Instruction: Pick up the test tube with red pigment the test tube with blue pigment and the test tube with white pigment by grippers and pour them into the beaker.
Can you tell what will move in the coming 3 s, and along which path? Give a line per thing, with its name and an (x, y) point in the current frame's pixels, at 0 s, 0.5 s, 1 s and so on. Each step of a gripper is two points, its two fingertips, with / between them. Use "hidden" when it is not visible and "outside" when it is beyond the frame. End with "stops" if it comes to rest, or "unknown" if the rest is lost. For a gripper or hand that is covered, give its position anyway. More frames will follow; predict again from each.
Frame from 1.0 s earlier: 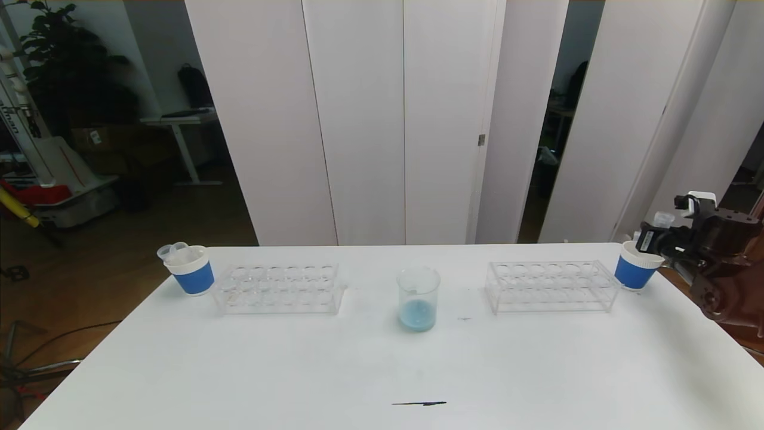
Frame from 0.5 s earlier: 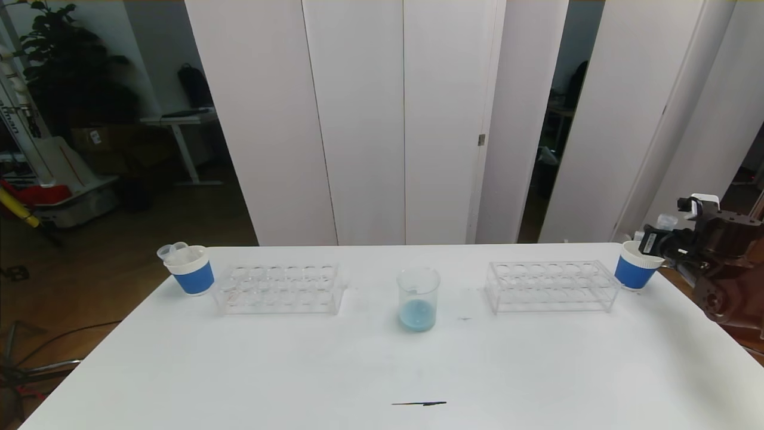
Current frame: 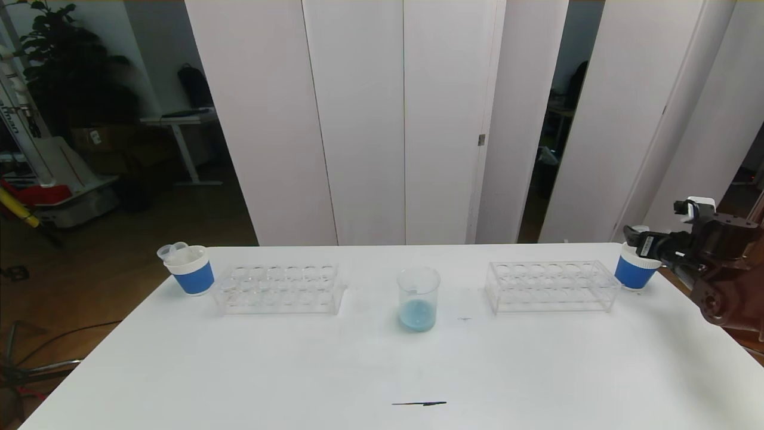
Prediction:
black robot gripper: (625, 229)/(653, 259) (646, 210)/(670, 252) outside outside outside outside outside

